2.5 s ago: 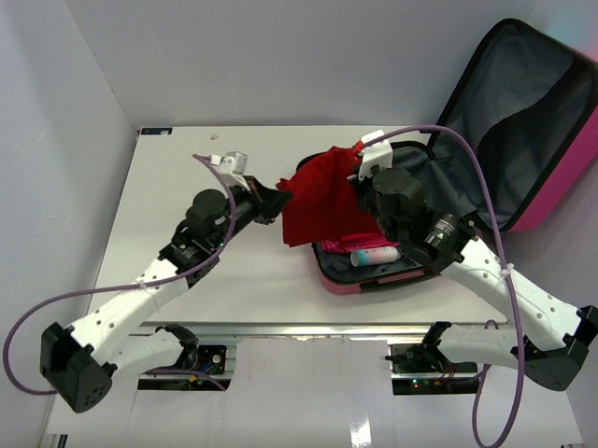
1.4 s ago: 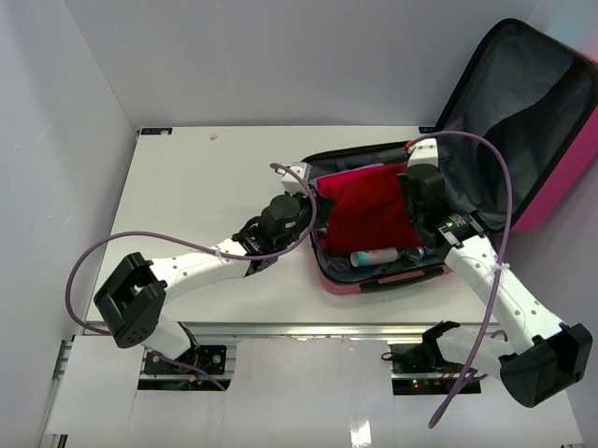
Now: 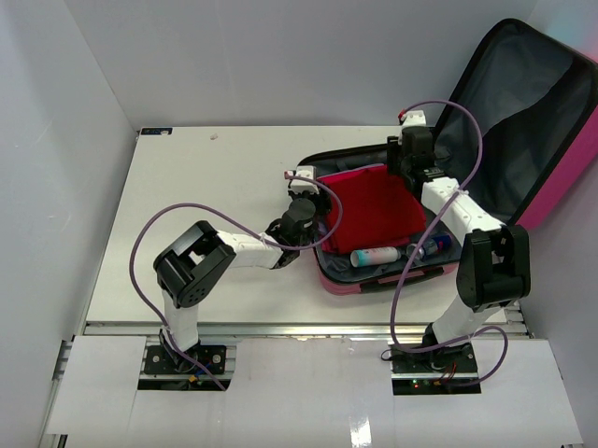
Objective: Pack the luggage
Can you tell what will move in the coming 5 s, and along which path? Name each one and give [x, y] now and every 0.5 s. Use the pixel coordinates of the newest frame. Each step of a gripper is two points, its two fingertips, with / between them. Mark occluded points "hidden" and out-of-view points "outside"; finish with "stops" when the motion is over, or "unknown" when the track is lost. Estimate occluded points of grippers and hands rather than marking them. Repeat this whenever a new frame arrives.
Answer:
folded red cloth: [370, 207] [370, 207] [370, 207] [370, 207] [370, 207] [369, 207] [368, 206] [354, 201] [346, 199] [342, 199] [339, 200]
pink and teal suitcase: [448, 167] [448, 167] [448, 167] [448, 167] [448, 167] [447, 166] [446, 166] [435, 162] [409, 165] [382, 170] [372, 175]
robot's left gripper: [314, 184]/[327, 184] [331, 179]/[331, 179] [334, 194]/[334, 194] [309, 174]/[327, 175] [298, 214]/[315, 214] [307, 213]/[311, 213] [305, 211]/[308, 210] [293, 205]/[296, 205] [285, 202]/[287, 202] [279, 204]/[280, 204] [275, 204]/[276, 203]
robot's right gripper: [393, 162]/[410, 161] [392, 167]/[396, 167] [389, 173]/[400, 174] [442, 145]/[472, 154] [500, 153]/[531, 172] [531, 181]/[553, 202] [549, 192]/[552, 195] [519, 185]/[523, 187] [473, 176]/[482, 178] [435, 189]/[450, 188] [366, 217]/[384, 204]

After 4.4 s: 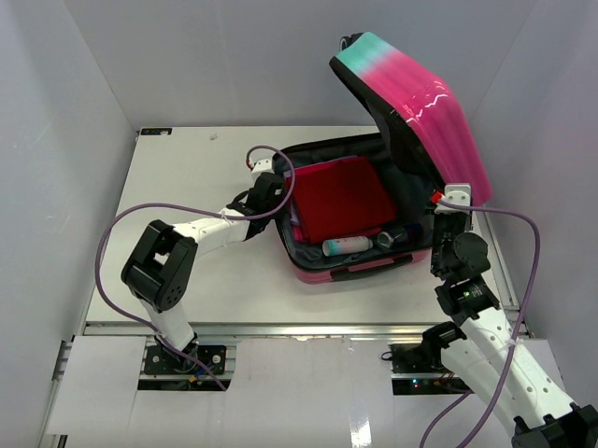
pink and teal suitcase: [384, 169] [374, 174] [363, 179] [353, 184] [353, 185] [348, 187] [347, 188] [357, 189] [362, 190] stops
robot's left gripper: [280, 203]/[282, 203] [276, 203]/[278, 203] [274, 203]/[275, 203] [273, 205]/[273, 205] [252, 188]/[274, 184] [241, 178]/[266, 172] [252, 137]/[268, 133] [272, 168]/[285, 168] [290, 196]/[303, 199] [266, 136]/[269, 136] [263, 145]/[263, 145]
robot's right gripper: [442, 187]/[455, 187] [375, 209]/[394, 198] [363, 218]/[382, 205] [343, 188]/[372, 169] [343, 189]/[373, 171] [392, 205]/[419, 207] [385, 238]/[405, 242] [395, 233]/[420, 240] [397, 232]/[423, 241] [410, 236]/[436, 248] [430, 236]/[455, 253]

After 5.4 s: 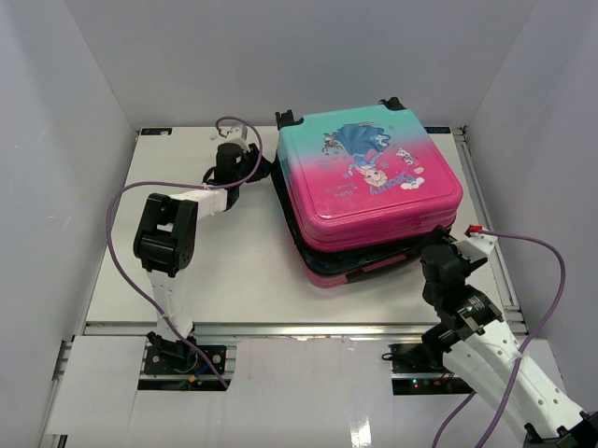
pink and teal suitcase: [363, 190] [363, 190] [363, 190] [363, 190] [362, 187] [343, 182] [343, 181] [342, 181] [330, 176] [297, 171] [296, 171]
robot's left gripper: [265, 166]/[273, 165] [256, 180]/[258, 180] [281, 217]/[291, 216] [285, 230]/[295, 229] [290, 220]/[292, 220] [194, 147]/[201, 141] [213, 199]/[222, 194] [256, 231]/[267, 228] [241, 207]/[241, 207] [190, 185]/[208, 174] [179, 195]/[191, 179]
robot's right gripper: [427, 236]/[452, 254] [425, 240]/[451, 255] [446, 224]/[474, 243] [446, 226]/[474, 244] [443, 226]/[471, 244] [412, 224]/[441, 235] [407, 220]/[435, 230] [433, 204]/[465, 223] [436, 193]/[468, 212] [420, 196]/[447, 210] [416, 175]/[429, 183]

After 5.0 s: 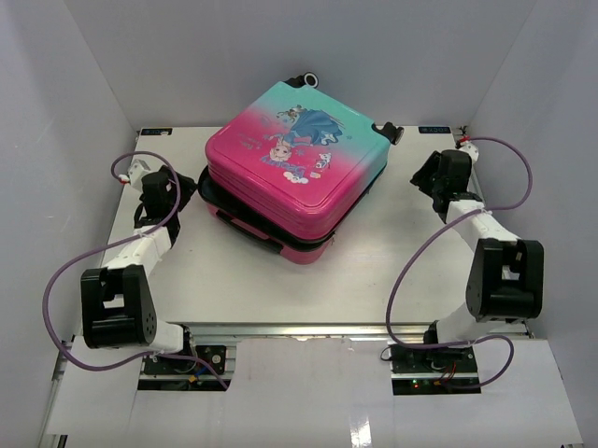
pink and teal suitcase: [296, 171] [296, 171] [296, 171] [295, 170] [295, 178] [294, 194] [292, 199] [292, 200] [293, 198] [293, 194] [290, 191]
robot's left gripper: [179, 195]/[191, 179] [188, 193]/[199, 180] [203, 188]/[204, 188] [201, 182]/[203, 180] [198, 173]/[200, 172] [198, 173]/[209, 161] [178, 162]/[178, 162] [167, 180]/[167, 180] [205, 171]/[205, 171] [218, 159]/[218, 159] [222, 151]/[223, 150]
robot's right gripper: [416, 175]/[428, 183] [406, 145]/[416, 155] [386, 147]/[392, 157] [372, 149]/[378, 158] [382, 176]/[384, 179] [386, 222]/[387, 224] [388, 214]/[397, 225] [405, 199]/[414, 207] [362, 159]/[371, 160] [352, 140]/[361, 140] [349, 137]/[361, 137]

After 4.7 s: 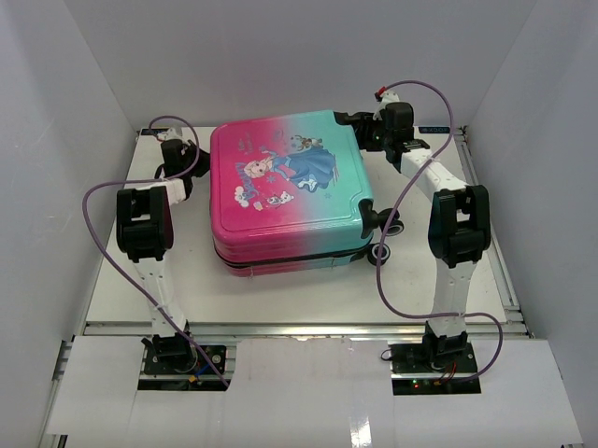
robot's left gripper: [219, 156]/[219, 156] [216, 157]/[223, 150] [199, 170]/[212, 154] [195, 153]/[208, 136] [182, 181]/[196, 162] [187, 183]/[207, 170] [208, 205]/[232, 198] [215, 196]/[240, 190] [248, 189]/[274, 189] [256, 206]/[282, 208] [254, 207]/[280, 209]
robot's right gripper: [350, 139]/[361, 139] [346, 137]/[360, 137] [331, 140]/[345, 139] [349, 146]/[365, 147] [375, 139]/[398, 144] [387, 172]/[411, 176] [376, 214]/[404, 215] [369, 225]/[396, 224] [349, 245]/[371, 239] [331, 263]/[351, 254] [325, 265]/[344, 256]

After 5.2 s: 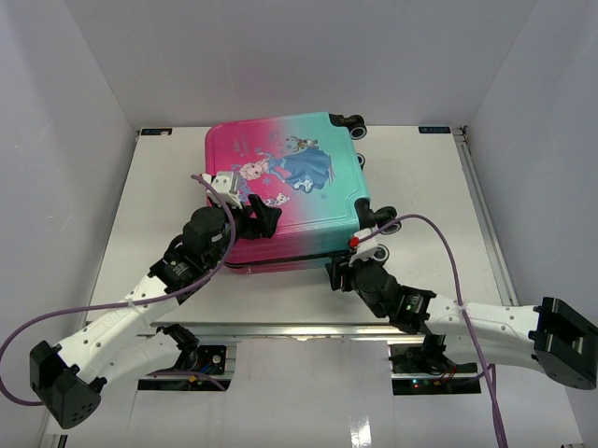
robot's right gripper: [326, 264]/[344, 257] [323, 261]/[338, 256] [327, 261]/[338, 258] [324, 259]/[335, 256] stops

